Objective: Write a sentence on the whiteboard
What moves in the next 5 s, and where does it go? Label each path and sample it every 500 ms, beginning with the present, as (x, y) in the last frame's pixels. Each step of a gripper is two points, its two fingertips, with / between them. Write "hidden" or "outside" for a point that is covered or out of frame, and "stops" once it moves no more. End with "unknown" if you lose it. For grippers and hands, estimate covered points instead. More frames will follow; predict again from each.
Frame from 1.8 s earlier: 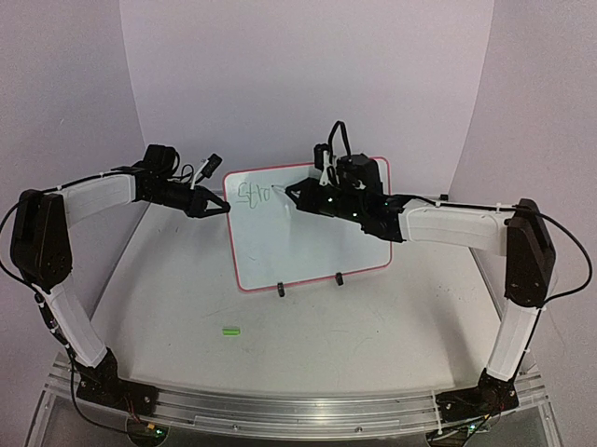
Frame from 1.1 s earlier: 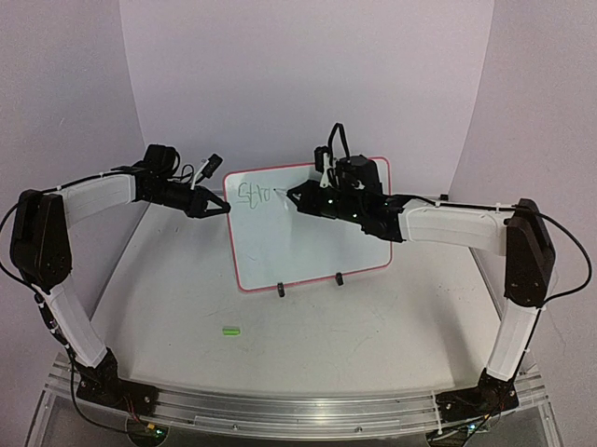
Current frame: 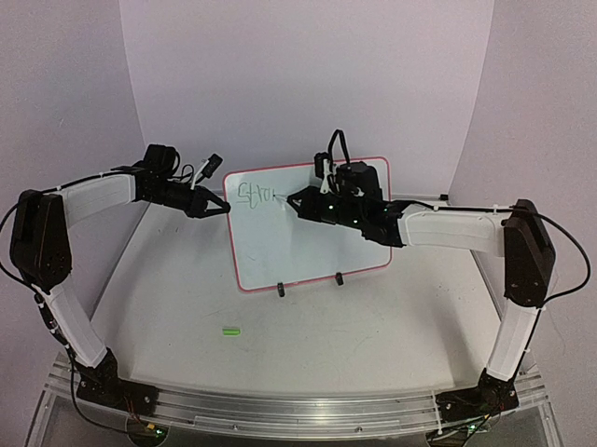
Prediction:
white marker pen: (292, 199) (293, 196) (294, 194) (296, 196) (297, 198) (303, 196) (305, 194) (302, 195) (302, 201) (304, 199) (305, 198)
right gripper: (287, 200)/(288, 197) (287, 197)/(288, 193) (289, 195)/(290, 191) (290, 197)/(291, 193) (292, 198)/(293, 195) (299, 196)/(300, 192) stops

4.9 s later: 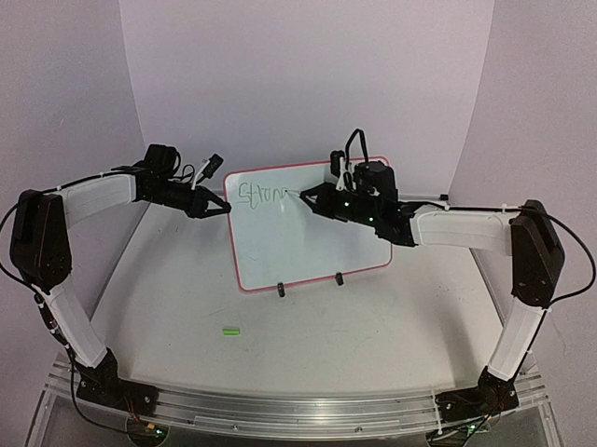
white marker pen: (305, 197) (306, 202) (305, 208) (304, 213) (306, 204) (326, 179) (333, 195) (332, 197) (327, 194) (325, 192) (328, 189)
right gripper: (300, 197)/(301, 193) (301, 202)/(302, 199) (300, 208)/(301, 204) (299, 213)/(300, 209) (301, 204)/(302, 200) (321, 178)/(322, 174) (328, 194)/(329, 190) (328, 197)/(329, 193) (322, 194)/(323, 190) (320, 192)/(321, 188) (323, 189)/(324, 185)

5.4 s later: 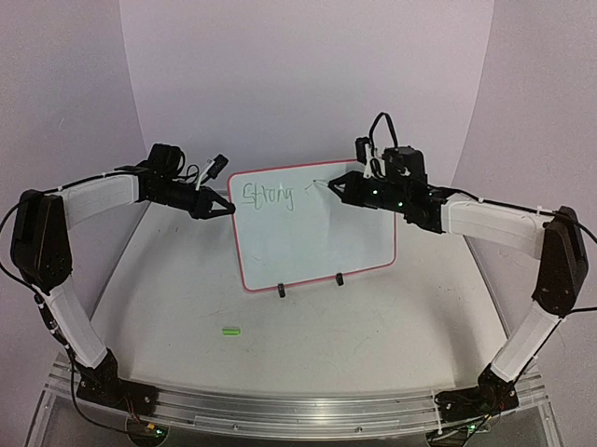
white marker pen: (332, 185) (330, 179) (328, 182) (329, 196) (332, 201) (335, 189) (335, 177) (333, 186) (333, 196) stops
right gripper: (327, 185)/(328, 182) (325, 180)/(326, 176) (324, 182)/(325, 178) (324, 196)/(325, 193) (327, 202)/(328, 198) (330, 190)/(331, 186) (330, 177)/(331, 173) (328, 186)/(329, 182) (329, 196)/(330, 193) stops

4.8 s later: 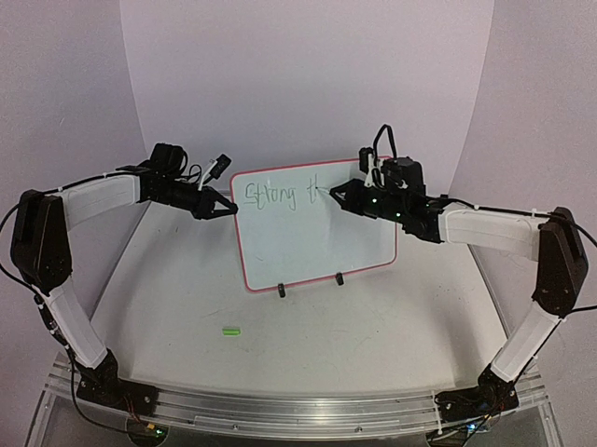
white marker pen: (334, 193) (337, 194) (341, 195) (344, 194) (345, 195) (345, 197) (344, 194) (345, 192) (348, 205) (348, 199) (349, 195)
right gripper: (329, 193)/(330, 189) (332, 194)/(333, 190) (336, 195)/(337, 191) (340, 193)/(341, 189) (340, 194)/(341, 191) (340, 197)/(341, 193) (340, 194)/(340, 190) (340, 192)/(341, 188) (343, 206)/(344, 202) (344, 200)/(345, 196) (345, 194)/(346, 191)

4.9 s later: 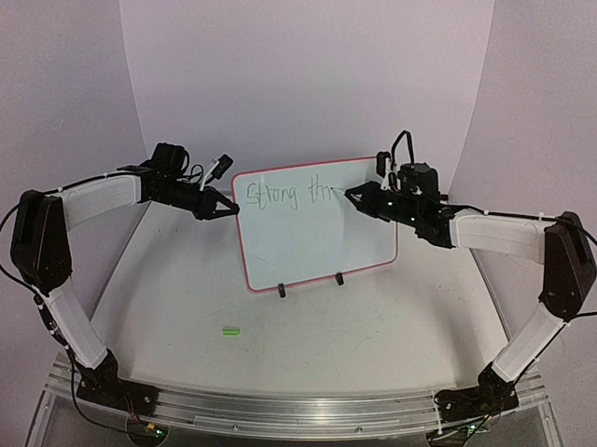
white marker pen: (349, 195) (353, 194) (357, 193) (355, 192) (354, 200) (355, 199) (355, 194) (357, 188) (362, 185) (361, 194) (361, 202)
right gripper: (344, 195)/(345, 191) (348, 193)/(349, 190) (353, 192)/(354, 188) (350, 192)/(352, 188) (349, 200)/(351, 196) (351, 199)/(352, 195) (350, 193)/(351, 189) (352, 187)/(353, 184) (357, 184)/(358, 180) (356, 194)/(357, 190) (356, 201)/(357, 197)

